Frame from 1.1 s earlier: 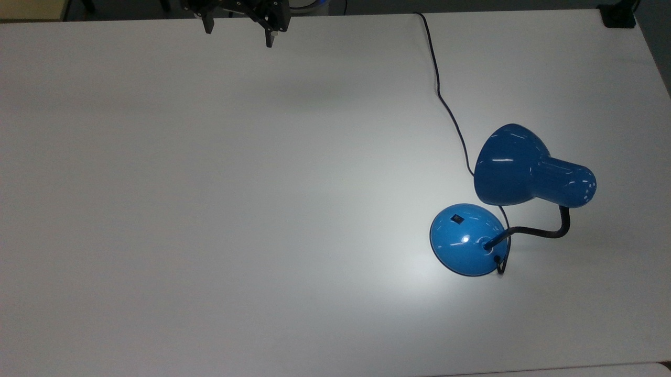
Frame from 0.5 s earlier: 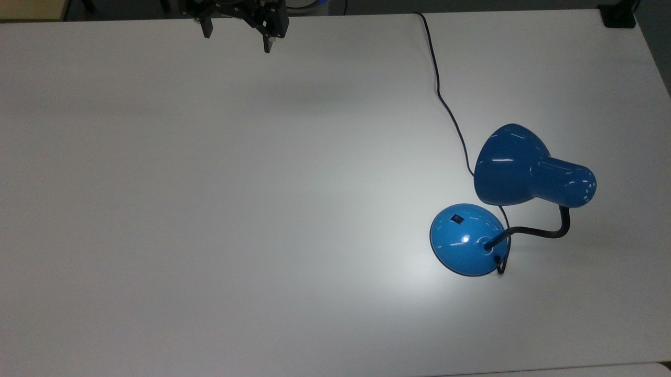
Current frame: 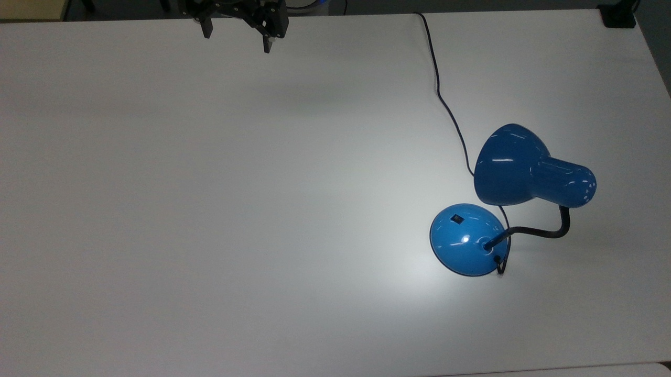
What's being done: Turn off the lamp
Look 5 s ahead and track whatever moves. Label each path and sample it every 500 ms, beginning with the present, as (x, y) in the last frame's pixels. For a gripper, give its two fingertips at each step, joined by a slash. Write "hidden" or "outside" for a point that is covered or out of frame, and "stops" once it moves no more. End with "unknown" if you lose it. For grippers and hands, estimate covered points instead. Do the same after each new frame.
gripper: (212, 33)/(266, 47) (231, 45)/(252, 50) (287, 83)/(287, 83) (338, 116)/(338, 116) (399, 148)/(399, 148) (411, 173)/(412, 173) (423, 195)/(423, 195) (440, 209)/(440, 209) (454, 214)/(454, 214) (457, 219)/(457, 219) (458, 221)/(458, 221)

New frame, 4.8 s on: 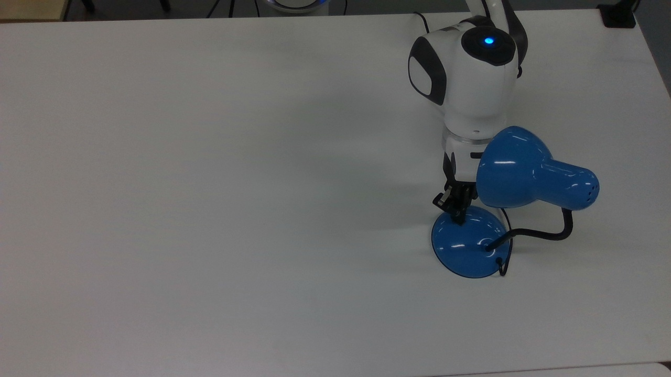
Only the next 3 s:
gripper: (457, 219)/(457, 219) (456, 221)/(457, 221) (438, 214)/(438, 214) (434, 210)/(435, 210) (395, 125)/(426, 117) (280, 67)/(335, 65) (225, 38)/(281, 42)

